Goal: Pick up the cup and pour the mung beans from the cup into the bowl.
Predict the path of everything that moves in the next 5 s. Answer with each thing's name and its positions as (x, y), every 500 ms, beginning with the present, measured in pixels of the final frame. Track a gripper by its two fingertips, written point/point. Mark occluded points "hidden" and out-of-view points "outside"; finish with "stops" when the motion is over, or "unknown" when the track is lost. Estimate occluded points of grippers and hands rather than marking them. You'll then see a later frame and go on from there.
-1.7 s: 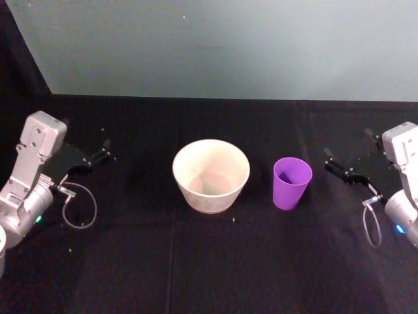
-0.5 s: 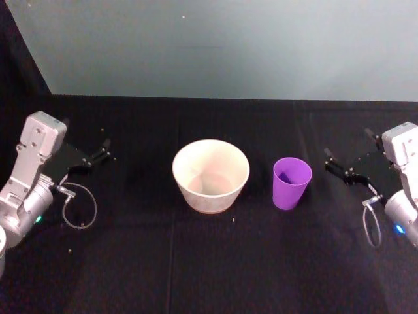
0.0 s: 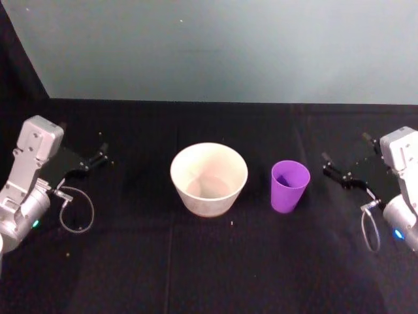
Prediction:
purple cup: (289, 186) (288, 186) (287, 186) (288, 184) (288, 183) (289, 178) (291, 152) (292, 135) stops
robot's right gripper: (325, 154)/(363, 134) (330, 189)/(369, 169) (293, 207)/(329, 186) (275, 192)/(309, 172) (267, 185)/(300, 167) (271, 179)/(296, 166) (272, 147)/(299, 132) (272, 132)/(299, 117) stops

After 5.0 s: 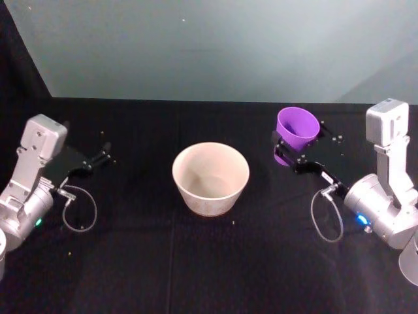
purple cup: (295, 135) (295, 133) (295, 132) (293, 132) (292, 133) (292, 135) (292, 134) (287, 130) (267, 126) (247, 122) (236, 128)
mung beans: hidden hidden hidden hidden hidden hidden hidden (289, 138) (273, 132) (256, 126) (243, 133)
robot's right gripper: (272, 132)/(299, 117) (272, 132)/(299, 117) (272, 132)/(299, 117) (273, 132)/(299, 117) (272, 132)/(299, 117) (272, 132)/(299, 117) (272, 132)/(299, 117) (271, 132)/(296, 109) (254, 125)/(272, 96) (236, 134)/(247, 104) (225, 142)/(229, 110)

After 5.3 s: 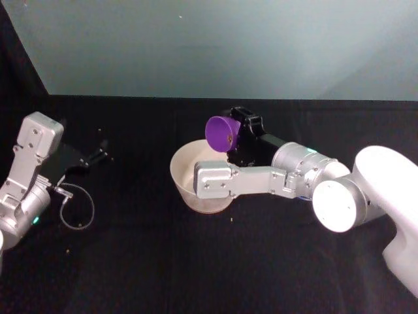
purple cup: (231, 132) (233, 141) (232, 141) (230, 145) (229, 145) (229, 144) (228, 143) (227, 142) (227, 140) (226, 140) (223, 141)
mung beans: (236, 137) (238, 145) (229, 150) (225, 155) (222, 156) (219, 161) (214, 167) (211, 172) (210, 176) (209, 180) (208, 184)
robot's right gripper: (222, 148)/(223, 118) (222, 154)/(218, 126) (222, 153)/(216, 126) (221, 157)/(212, 131) (222, 156)/(212, 131) (223, 157)/(212, 132) (222, 156)/(212, 131) (223, 158)/(212, 133) (223, 156)/(212, 132) (220, 155)/(207, 132) (220, 153)/(204, 134)

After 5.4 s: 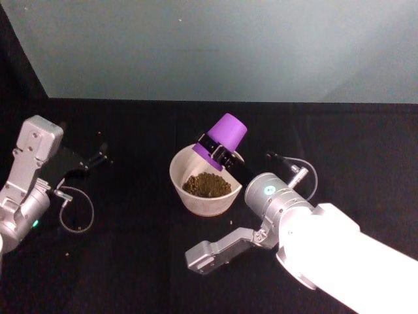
purple cup: (221, 141) (245, 123) (270, 104) (292, 112) (295, 112) (290, 127) (284, 147) (279, 165) (278, 169) stops
robot's right gripper: (220, 152)/(200, 137) (226, 141)/(214, 119) (257, 112)/(279, 84) (274, 115)/(303, 96) (273, 115)/(302, 96) (266, 135)/(293, 117) (263, 157)/(288, 142) (261, 164)/(287, 148) (261, 158)/(295, 138) (305, 122)/(346, 103) (323, 148)/(362, 131)

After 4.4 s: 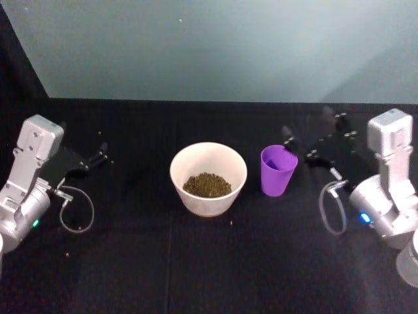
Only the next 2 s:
robot's right gripper: (289, 126)/(329, 107) (325, 142)/(364, 125) (323, 150)/(363, 133) stops

